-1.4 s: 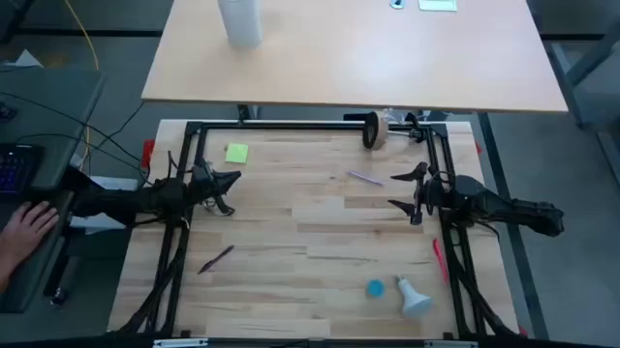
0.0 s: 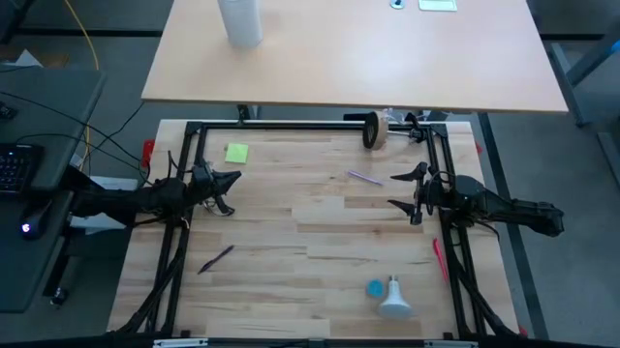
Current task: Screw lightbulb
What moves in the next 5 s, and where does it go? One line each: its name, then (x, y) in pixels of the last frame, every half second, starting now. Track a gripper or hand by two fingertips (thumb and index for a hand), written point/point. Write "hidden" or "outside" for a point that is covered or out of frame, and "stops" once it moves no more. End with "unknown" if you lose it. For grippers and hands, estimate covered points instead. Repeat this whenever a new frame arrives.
white lightbulb: (394, 302) (404, 299) (414, 295) (422, 293) (422, 292) (418, 295) (409, 299) (400, 300) (404, 300) (414, 297) (418, 295)
robot's left gripper: (241, 174)/(242, 174) (241, 174)/(241, 174) (241, 174)/(241, 174) (241, 174)/(241, 174) (241, 174)/(241, 174) (241, 174)/(241, 174) (241, 173)/(241, 173) (227, 144)/(227, 144) (271, 126)/(271, 127) (261, 118)/(267, 122) (259, 120)/(266, 126)
robot's right gripper: (387, 199)/(390, 178) (387, 199)/(390, 178) (387, 199)/(390, 178) (387, 199)/(390, 178) (400, 183)/(398, 167) (405, 149)/(406, 136) (387, 124)/(394, 116) (391, 112)/(402, 107) (388, 132)/(406, 134) (371, 131)/(389, 132) (367, 133)/(381, 133)

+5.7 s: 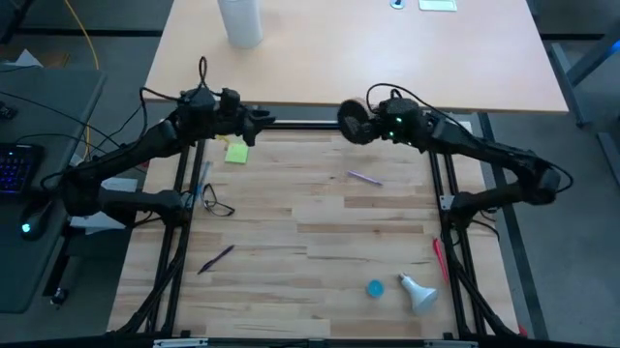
lamp with round wooden base: (366, 119) (344, 124) (322, 129) (318, 130) (315, 133) (304, 137) (284, 145) (295, 147) (298, 145) (297, 143) (300, 140)
white lightbulb: (420, 294) (413, 297) (405, 300) (400, 301) (406, 300) (414, 298) (419, 295) (419, 295) (416, 296) (410, 299) (405, 300)
human hand on the right: outside outside outside outside outside outside (529, 24)/(525, 34) (501, 4)/(504, 12) outside outside outside
robot's left gripper: (271, 113)/(275, 119) (276, 115)/(275, 124) (285, 125)/(286, 139) (300, 131)/(297, 145) (302, 137)/(301, 143) (288, 132)/(288, 137) (272, 151)/(273, 159) (287, 158)/(287, 166) (288, 154)/(289, 163) (286, 153)/(287, 162) (280, 147)/(282, 165)
robot's right gripper: (359, 122)/(364, 121) (338, 133)/(341, 129) (328, 137)/(330, 132) (328, 137)/(330, 132) (327, 140)/(329, 134) (330, 153)/(335, 138) (331, 162)/(336, 145) (310, 171)/(314, 150) (305, 172)/(308, 152) (303, 164)/(305, 152) (307, 159)/(308, 150)

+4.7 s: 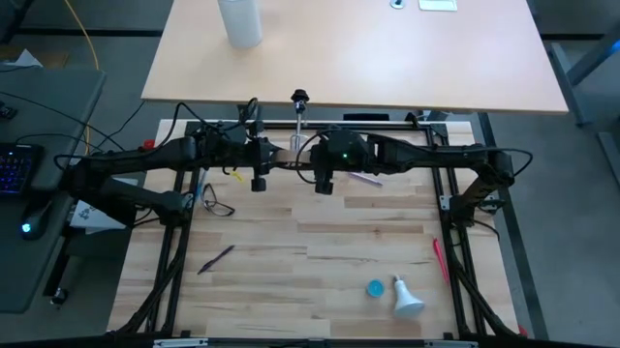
lamp with round wooden base: (297, 143) (302, 138) (303, 130) (300, 121) (300, 113) (300, 105) (302, 99) (301, 101) (273, 125) (266, 112) (267, 90)
robot's left gripper: (287, 153)/(287, 162) (270, 147)/(273, 168) (267, 162)/(275, 156) (276, 151)/(286, 138) (285, 137)/(292, 120) (285, 131)/(292, 117) (290, 122)/(293, 114) (283, 111)/(286, 104) (246, 113)/(253, 113) (252, 104)/(258, 108) (241, 74)/(247, 78)
robot's right gripper: (303, 162)/(305, 154) (311, 157)/(312, 149) (314, 149)/(314, 141) (308, 140)/(309, 133) (307, 131)/(308, 124) (306, 130)/(308, 123) (306, 125)/(308, 118) (303, 137)/(310, 116) (325, 133)/(340, 110) (337, 125)/(351, 109) (317, 132)/(321, 123)

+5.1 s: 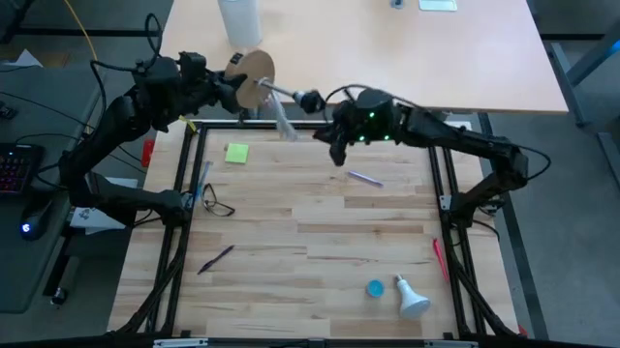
lamp with round wooden base: (267, 85) (269, 73) (274, 89) (288, 105) (299, 114) (310, 111) (301, 93) (298, 84) (298, 83) (298, 83) (296, 88)
human hand on the right: outside outside (605, 26)/(599, 42) (595, 76)/(586, 82) outside outside outside outside outside outside outside
robot's left gripper: (238, 70)/(244, 72) (240, 61)/(245, 62) (248, 77)/(251, 78) (261, 90)/(264, 92) (279, 99)/(283, 103) (294, 95)/(299, 99) (279, 76)/(284, 80) (272, 68)/(277, 71) (273, 66)/(277, 69) (274, 67)/(278, 69) (272, 73)/(277, 77)
robot's right gripper: (313, 137)/(314, 135) (289, 117)/(289, 117) (301, 93)/(301, 93) (313, 77)/(313, 77) (310, 80)/(310, 80) (308, 91)/(308, 91) (343, 79)/(344, 78) (330, 119)/(338, 101) (323, 123)/(331, 104) (320, 118)/(328, 102) (331, 103)/(334, 97)

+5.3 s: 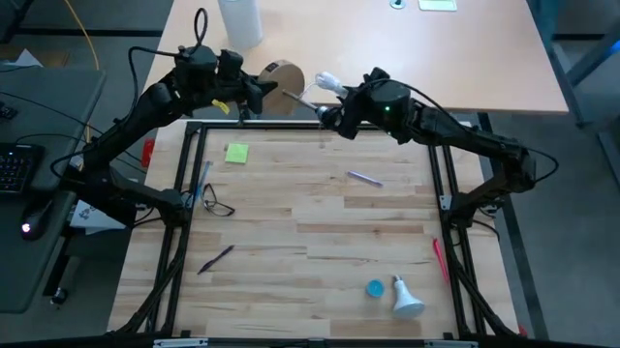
lamp with round wooden base: (294, 95) (294, 96) (286, 68) (278, 42) (254, 46) (244, 75) (250, 104) (262, 136) stops
robot's left gripper: (271, 81)/(275, 84) (270, 85)/(275, 88) (256, 56)/(263, 58) (246, 33)/(253, 34) (221, 41)/(228, 42) (212, 63)/(219, 65) (230, 107)/(236, 109) (240, 125)/(245, 128) stops
robot's right gripper: (341, 93)/(345, 86) (349, 76)/(353, 69) (345, 77)/(349, 70) (339, 101)/(342, 94) (332, 125)/(335, 118) (338, 147)/(345, 129) (356, 199)/(361, 184) (377, 277)/(393, 274) (396, 291)/(414, 288) (391, 296)/(408, 292) (389, 299)/(405, 295)

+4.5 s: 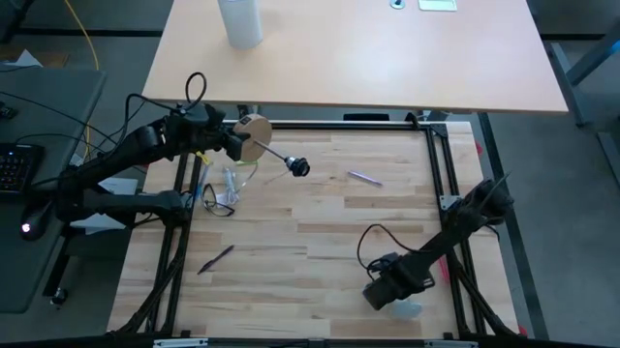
lamp with round wooden base: (264, 144) (264, 140) (264, 135) (263, 132) (262, 130) (262, 122) (265, 115) (268, 108) stops
white lightbulb: (404, 301) (408, 294) (411, 288) (414, 284) (343, 215) (339, 202) (340, 190) (344, 185) (343, 167) (333, 133) (326, 120)
green sticky note pad: (246, 155) (246, 155) (246, 155) (246, 155) (246, 155) (247, 153) (252, 149) (259, 144) (264, 141) stops
robot's left gripper: (243, 130)/(248, 134) (242, 128)/(247, 131) (241, 124)/(247, 126) (241, 120)/(247, 123) (243, 114)/(248, 120) (244, 108)/(249, 115) (241, 98)/(247, 104) (255, 90)/(260, 98) (247, 91)/(254, 97) (250, 94)/(257, 96) (238, 92)/(246, 94)
robot's right gripper: (391, 296)/(408, 292) (390, 299)/(405, 295) (398, 291)/(407, 287) (390, 254)/(399, 251) (338, 216)/(343, 211) (321, 196)/(323, 193) (324, 182)/(326, 181) (322, 186)/(323, 185) (344, 166)/(349, 160) (342, 135)/(346, 126) (335, 123)/(338, 114)

